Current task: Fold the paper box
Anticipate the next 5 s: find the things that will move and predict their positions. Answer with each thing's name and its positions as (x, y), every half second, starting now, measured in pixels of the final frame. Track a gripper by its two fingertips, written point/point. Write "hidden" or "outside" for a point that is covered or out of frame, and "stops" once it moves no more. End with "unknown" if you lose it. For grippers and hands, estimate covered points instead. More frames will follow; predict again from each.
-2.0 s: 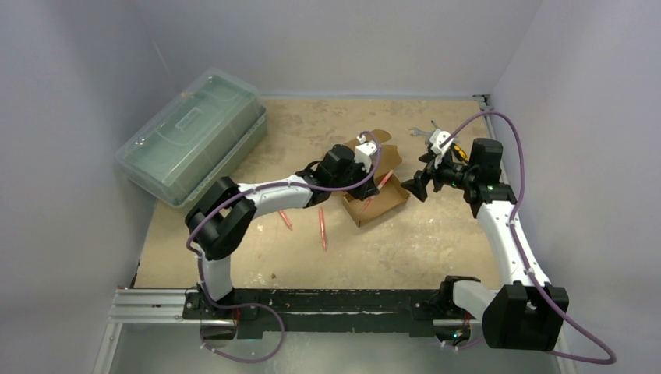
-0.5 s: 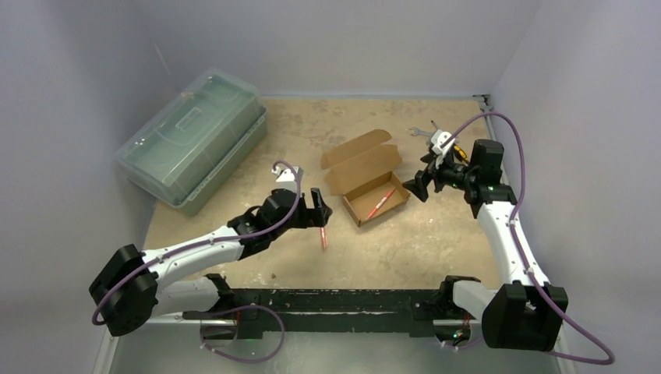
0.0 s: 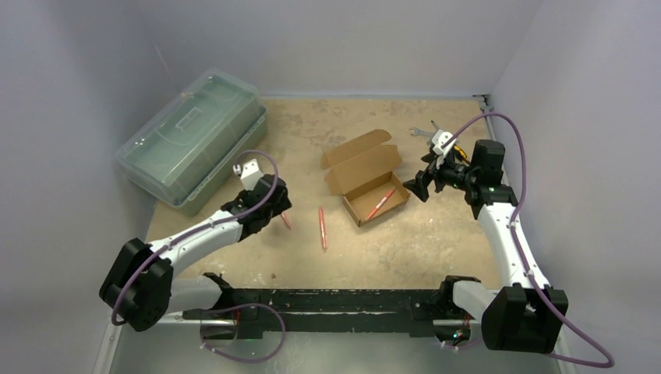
red pen: (282, 213) (282, 213) (281, 211) (286, 206) (344, 198) hidden hidden (371, 197) stops
robot's left gripper: (268, 207)/(285, 199) (271, 208)/(280, 204) (277, 207)/(279, 206) (286, 203)/(288, 203) (346, 195)/(348, 196) (377, 191)/(379, 192) (375, 192)/(383, 200) (332, 179)/(358, 193) (303, 212)/(329, 216) (317, 220)/(328, 220) (319, 220)/(322, 220)

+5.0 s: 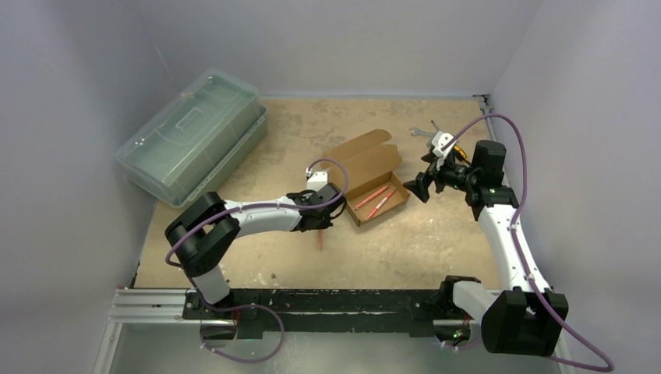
brown cardboard box: (367, 179) (367, 179) (367, 179) (367, 179) (367, 179) (367, 179) (367, 179) (366, 179) (363, 180) (350, 191) (340, 207)
red pen: (381, 202) (381, 202) (381, 202) (381, 202) (381, 202) (381, 202) (381, 202) (380, 203) (372, 207) (351, 222) (337, 238)
red pen: (371, 197) (371, 197) (371, 198) (372, 199) (373, 200) (373, 200) (373, 200) (372, 201) (366, 203) (345, 215) (333, 229)
red pen: (320, 227) (323, 222) (354, 205) (364, 200) (371, 196) (371, 196) (371, 196) (370, 197) (364, 200) (345, 211) (335, 225)
robot's left gripper: (319, 220)/(321, 220) (321, 216)/(323, 216) (368, 192)/(370, 194) (381, 187)/(386, 192) (355, 174)/(369, 183) (293, 192)/(318, 196) (304, 185)/(325, 184) (324, 177)/(337, 175) (332, 175)/(333, 175) (317, 178)/(318, 179) (311, 188)/(312, 189)
robot's right gripper: (404, 183)/(421, 158) (404, 183)/(421, 158) (404, 183)/(421, 158) (404, 183)/(421, 158) (404, 183)/(421, 158) (400, 187)/(415, 163) (397, 167)/(408, 149) (396, 172)/(408, 154) (397, 173)/(408, 154) (398, 173)/(409, 152) (388, 180)/(396, 159)

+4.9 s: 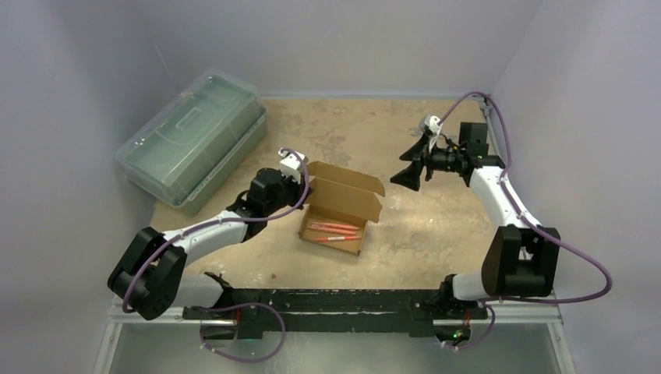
brown cardboard box: (340, 207) (342, 206) (345, 204) (349, 205) (352, 205) (357, 203) (359, 207) (359, 207) (359, 207) (361, 212) (362, 215)
red pen: (337, 239) (338, 238) (341, 236) (343, 238) (346, 238) (355, 235) (358, 237) stops
red pen: (333, 229) (335, 228) (339, 228) (342, 233) (346, 234) (354, 231) (358, 233) stops
red pen: (335, 225) (337, 224) (341, 222) (346, 224) (349, 225) (357, 225) (360, 229) stops
robot's left gripper: (311, 188)/(312, 189) (313, 188)/(314, 188) (316, 187)/(316, 187) (319, 189)/(319, 189) (313, 184)/(322, 188) (287, 193)/(294, 194) (306, 198)/(308, 198) (323, 200)/(325, 201) (329, 196)/(331, 197) (329, 202)/(331, 205) (331, 207)/(333, 211)
robot's right gripper: (390, 179)/(399, 158) (373, 191)/(378, 168) (368, 194)/(373, 171) (359, 185)/(360, 172) (359, 179)/(359, 178) (365, 181)/(365, 181) (365, 183)/(365, 182) (364, 182)/(364, 182) (364, 183)/(364, 183) (365, 191)/(365, 191) (366, 195)/(366, 194)

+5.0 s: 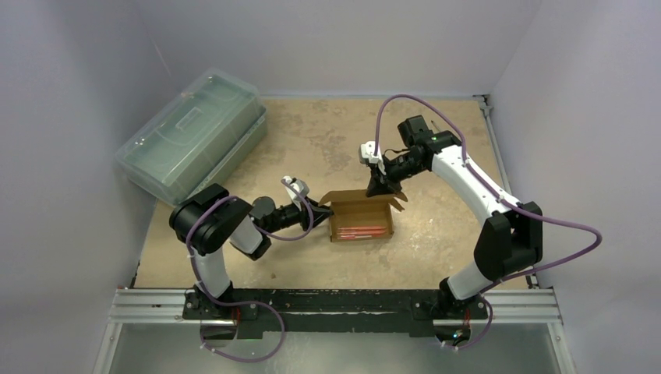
robot's left gripper: (331, 207)/(333, 211) (317, 213)/(321, 219) (306, 176)/(322, 199) (324, 172)/(335, 191) (336, 187)/(340, 195) (338, 193)/(338, 195) (336, 196)/(337, 197) stops
robot's right gripper: (366, 195)/(366, 194) (367, 193)/(366, 192) (367, 193)/(367, 191) (367, 193)/(367, 192) (367, 195)/(367, 194) (368, 204)/(366, 186) (393, 186)/(400, 161) (410, 171)/(414, 168) (387, 184)/(389, 182) (385, 188)/(387, 186) (385, 189)/(388, 186)

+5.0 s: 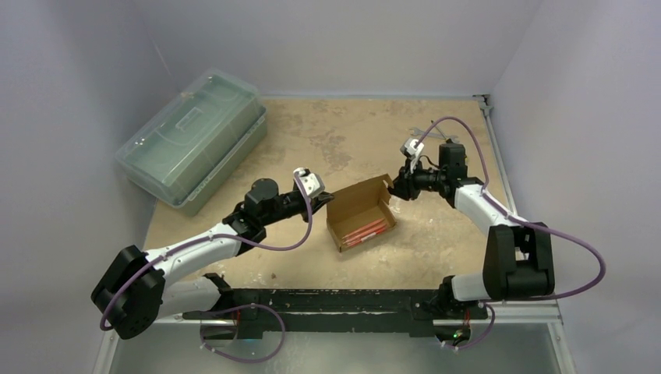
red pen: (367, 237) (365, 237) (367, 235) (365, 234) (362, 226) (359, 223) stops
red pen: (365, 232) (363, 232) (365, 230) (363, 230) (360, 223) (358, 220) stops
red pen: (365, 228) (363, 228) (364, 227) (363, 227) (360, 220) (358, 217) stops
robot's right gripper: (385, 190)/(388, 186) (385, 193)/(389, 176) (383, 189)/(383, 168) (380, 192)/(378, 174) (379, 187)/(378, 180) (380, 191)/(377, 178) (376, 187)/(375, 181) (380, 196)/(374, 171) (394, 199)/(388, 167) (368, 187)/(368, 171) (367, 183)/(367, 182)

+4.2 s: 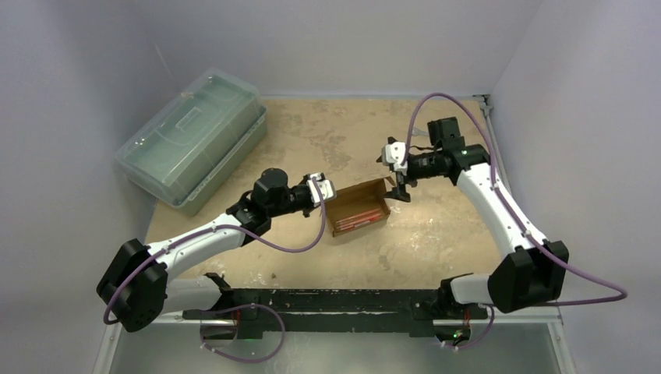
robot's left gripper: (334, 193)/(334, 194) (334, 193)/(334, 195) (329, 181)/(336, 191) (282, 187)/(288, 188) (299, 194)/(305, 194) (315, 191)/(319, 191) (319, 191)/(323, 191) (319, 190)/(323, 191) (320, 190)/(324, 191) (319, 190)/(323, 191) (315, 197)/(319, 198)
robot's right gripper: (379, 196)/(377, 162) (366, 184)/(366, 179) (368, 186)/(368, 185) (369, 188)/(369, 188) (367, 186)/(367, 185) (366, 184)/(366, 183) (364, 181)/(364, 181) (363, 180)/(363, 179) (362, 176)/(363, 174) (363, 180)/(364, 177) (364, 190)/(365, 188)

